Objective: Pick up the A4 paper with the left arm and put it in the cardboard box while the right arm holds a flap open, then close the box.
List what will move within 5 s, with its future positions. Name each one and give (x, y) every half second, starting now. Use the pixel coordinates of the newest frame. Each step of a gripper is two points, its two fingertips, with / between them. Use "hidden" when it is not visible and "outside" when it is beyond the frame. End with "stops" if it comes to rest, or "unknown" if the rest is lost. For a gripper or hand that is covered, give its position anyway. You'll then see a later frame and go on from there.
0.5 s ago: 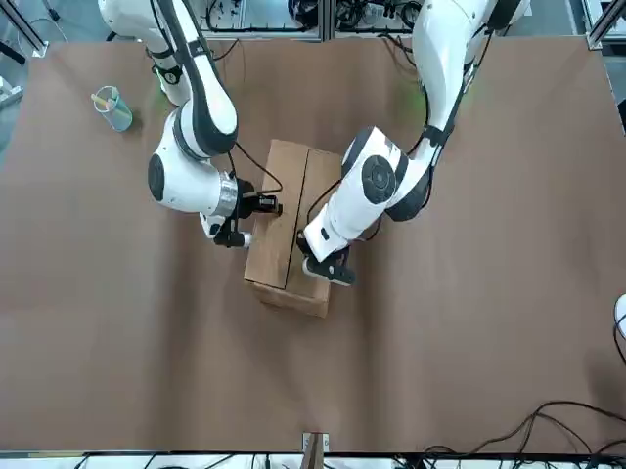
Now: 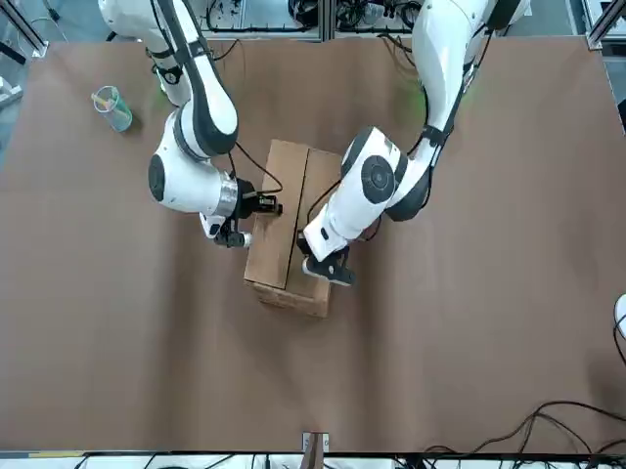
left gripper: (282, 212)/(282, 206) (282, 213)/(282, 207) (282, 214)/(282, 208) (283, 213)/(283, 207) (284, 212)/(284, 206) (284, 210)/(284, 204) (280, 205)/(280, 199) (256, 195)/(256, 188) (207, 193)/(207, 187) (143, 205)/(145, 198) (95, 212)/(97, 204)
right gripper: (298, 241)/(301, 247) (298, 241)/(301, 247) (298, 241)/(301, 247) (301, 243)/(304, 249) (308, 246)/(311, 252) (315, 250)/(318, 256) (344, 263)/(348, 268) (410, 284)/(420, 287) (488, 296)/(518, 299) (551, 292)/(598, 296) (572, 257)/(622, 260)

